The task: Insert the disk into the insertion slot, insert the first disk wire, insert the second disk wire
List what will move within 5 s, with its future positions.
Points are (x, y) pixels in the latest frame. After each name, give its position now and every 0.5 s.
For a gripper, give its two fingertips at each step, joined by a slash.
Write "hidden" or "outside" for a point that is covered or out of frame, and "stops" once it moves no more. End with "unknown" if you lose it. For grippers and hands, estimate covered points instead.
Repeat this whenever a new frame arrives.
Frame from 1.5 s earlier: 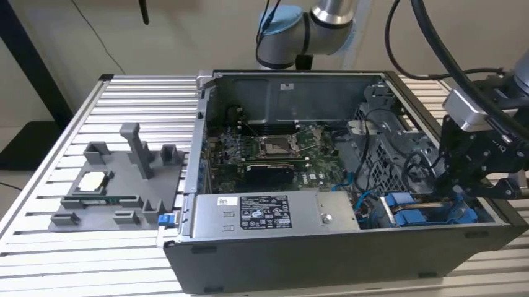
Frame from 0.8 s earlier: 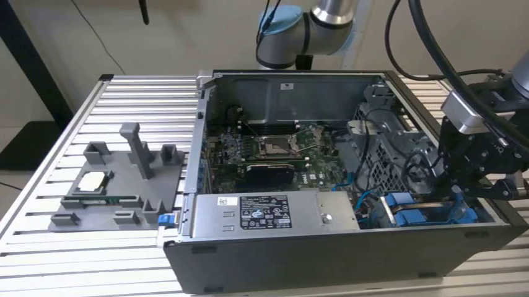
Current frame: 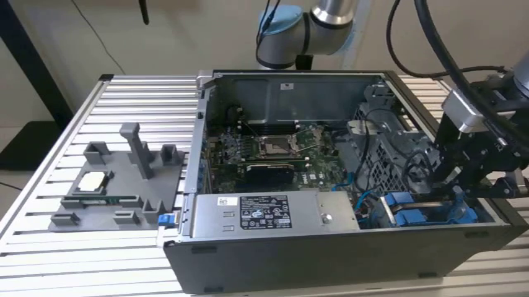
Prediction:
gripper: (437, 179)/(445, 193) (444, 170)/(453, 183) (450, 161)/(460, 175) (453, 158)/(463, 172) (460, 156)/(470, 169) (462, 154)/(471, 168) (460, 154)/(469, 168) (456, 148)/(464, 162) (458, 151)/(460, 156) stops

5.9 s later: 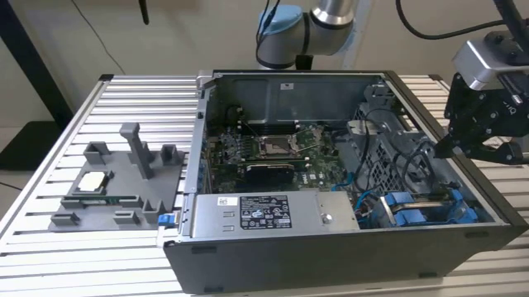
gripper: (442, 150)/(444, 154) (434, 156)/(436, 159) (431, 161)/(433, 164) (425, 162)/(428, 166) (425, 162)/(427, 166) (427, 165)/(429, 169) (427, 169)/(429, 173) (428, 173)/(430, 177) (427, 177)/(429, 181) stops

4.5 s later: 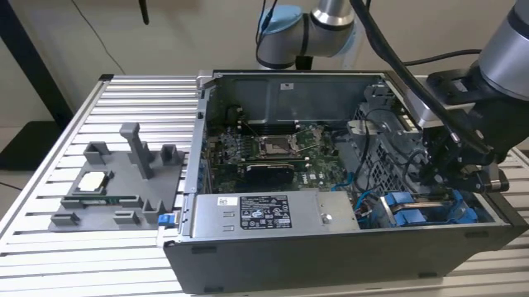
gripper: (427, 177)/(429, 181) (427, 179)/(429, 183) (428, 181)/(430, 185) (429, 185)/(431, 188) stops

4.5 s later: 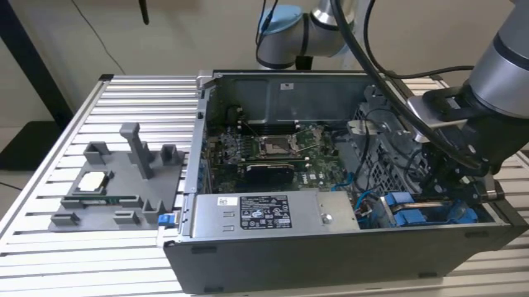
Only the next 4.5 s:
gripper: (428, 188)/(430, 191) (428, 189)/(430, 192) (426, 190)/(429, 195) (426, 187)/(431, 195) (430, 182)/(434, 191) (432, 179)/(437, 187) (435, 175)/(440, 183) (438, 170)/(444, 179) (439, 167)/(445, 176) (438, 165)/(444, 174)

